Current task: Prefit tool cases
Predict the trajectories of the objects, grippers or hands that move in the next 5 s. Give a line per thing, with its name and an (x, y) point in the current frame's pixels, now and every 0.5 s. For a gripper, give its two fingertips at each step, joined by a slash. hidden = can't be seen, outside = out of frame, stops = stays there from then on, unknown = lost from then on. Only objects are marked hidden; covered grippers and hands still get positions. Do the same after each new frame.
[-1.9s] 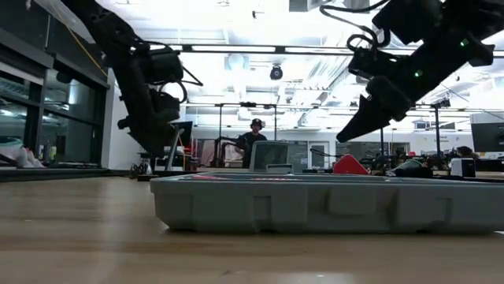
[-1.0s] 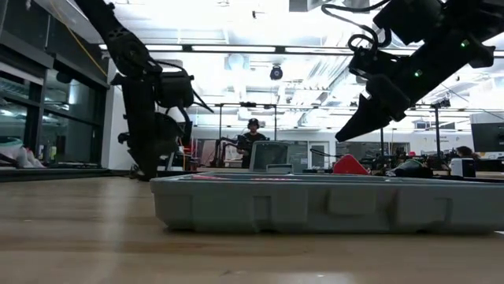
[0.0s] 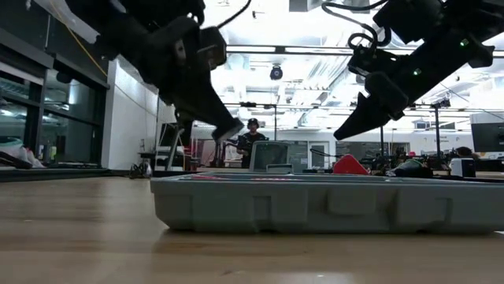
hex key set in black holder: (227, 131) (225, 162) (226, 168) stops
robot's left gripper: (233, 125)/(233, 125) (229, 171)/(230, 170) (230, 171)/(231, 168) (230, 170)/(231, 167) (230, 165)/(231, 162) (227, 137)/(227, 134) (241, 99)/(242, 96) (241, 33)/(241, 29) (210, 65)/(210, 61) stops
robot's right gripper: (336, 136)/(336, 136) (336, 136)/(336, 136) (336, 136)/(336, 136) (336, 136)/(336, 136) (335, 135)/(335, 135) (325, 123)/(325, 123) (283, 131)/(283, 131) (240, 142)/(240, 142) (238, 140)/(238, 140) (234, 134)/(234, 134) (236, 142)/(236, 142)

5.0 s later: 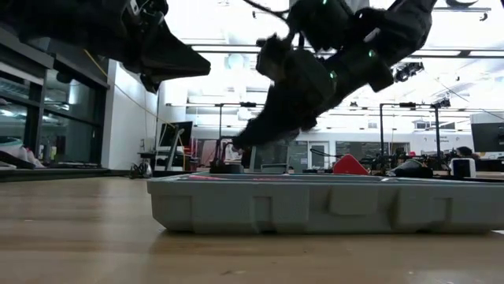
gray plastic tool case: (328, 204) (324, 202) (321, 201) (317, 201) stops
robot's left gripper: (210, 69)/(210, 65) (209, 69)/(210, 65) (209, 69)/(209, 66) (203, 90)/(203, 87) (213, 131)/(214, 130) (229, 190)/(229, 190) (232, 187)/(232, 187) (233, 183)/(233, 183) (234, 112)/(234, 112) (227, 82)/(227, 82) (224, 89)/(224, 88)
robot's right gripper: (236, 142)/(236, 142) (229, 164)/(229, 164) (229, 164)/(229, 164) (230, 174)/(230, 174) (234, 169)/(234, 169) (240, 176)/(240, 176) (241, 178)/(241, 178) (241, 179)/(241, 179) (241, 180)/(241, 180) (235, 154)/(235, 154) (241, 98)/(241, 98)

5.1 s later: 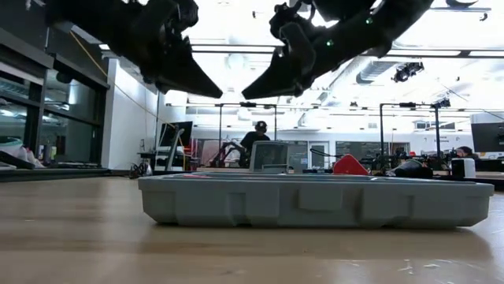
gray plastic tool case: (314, 201) (318, 201) (317, 201) (313, 201) (313, 201) (313, 201) (313, 201) (313, 201) (313, 201) (309, 198) (294, 188)
red tape measure: (350, 170) (350, 170) (350, 170) (350, 170) (350, 170) (350, 170) (350, 165) (353, 142) (356, 120) (358, 103) (355, 109)
robot's left gripper: (222, 94)/(222, 94) (227, 157)/(227, 157) (228, 188)/(228, 188) (236, 115)/(236, 115) (229, 102)/(229, 102) (227, 106)/(227, 106) (227, 106)/(227, 106) (228, 117)/(228, 117) (303, 137)/(303, 137) (311, 180)/(311, 180) (269, 174)/(269, 174)
robot's right gripper: (245, 95)/(245, 95) (242, 143)/(242, 143) (238, 181)/(238, 181) (255, 110)/(255, 110) (326, 114)/(327, 114) (320, 145)/(325, 145) (325, 162)/(330, 162) (326, 160)/(326, 160) (323, 109)/(323, 109) (341, 83)/(341, 83) (338, 98)/(338, 98)

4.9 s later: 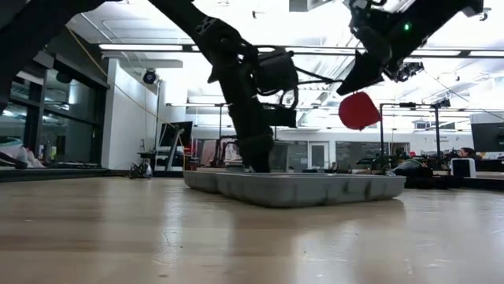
red tape measure: (359, 110) (336, 103) (295, 119) (255, 147) (250, 158) (254, 162) (256, 165) (259, 168) stops
robot's left gripper: (269, 180)/(269, 180) (252, 132)/(252, 132) (206, 118)/(206, 118) (200, 124)/(200, 124) (200, 124)/(200, 124) (199, 124)/(199, 124) (198, 126)/(198, 126) stops
robot's right gripper: (340, 92)/(340, 92) (321, 85)/(321, 85) (281, 95)/(281, 95) (235, 122)/(235, 122) (240, 143)/(240, 143) (257, 159)/(257, 159) (258, 163)/(262, 165) (268, 150)/(272, 152) (283, 144)/(284, 146) (282, 152)/(281, 150) (288, 159)/(284, 157)

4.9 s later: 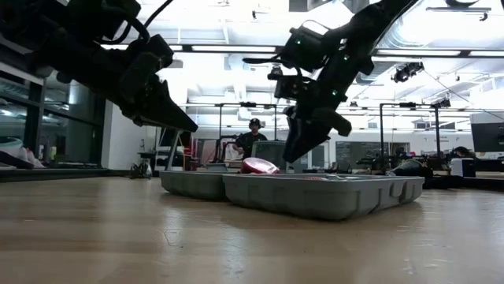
robot's right gripper: (289, 160)/(285, 157) (284, 163)/(279, 160) (280, 173)/(274, 169) (273, 170)/(272, 170) (279, 164)/(279, 164) (288, 166)/(281, 162) (278, 166)/(270, 160) (273, 172)/(265, 166) (270, 170)/(269, 169) (274, 173)/(265, 166) (275, 185)/(265, 177)

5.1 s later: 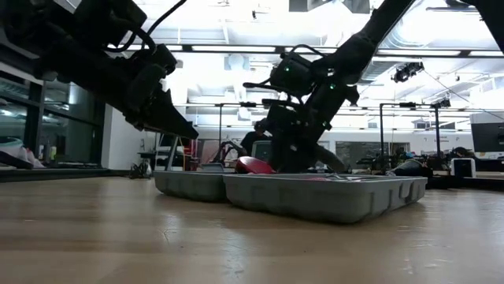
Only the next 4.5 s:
red tape measure: (255, 167) (259, 167) (266, 166) (262, 157) (247, 137) (254, 134) (247, 136) (238, 144) (252, 157) (236, 151)
robot's right gripper: (274, 183)/(267, 178) (284, 172)/(284, 172) (286, 142)/(286, 142) (282, 136)/(282, 136) (256, 106)/(256, 106) (258, 103)/(258, 103) (258, 111)/(258, 111) (248, 115)/(248, 115) (254, 129)/(254, 129) (255, 127)/(255, 127)

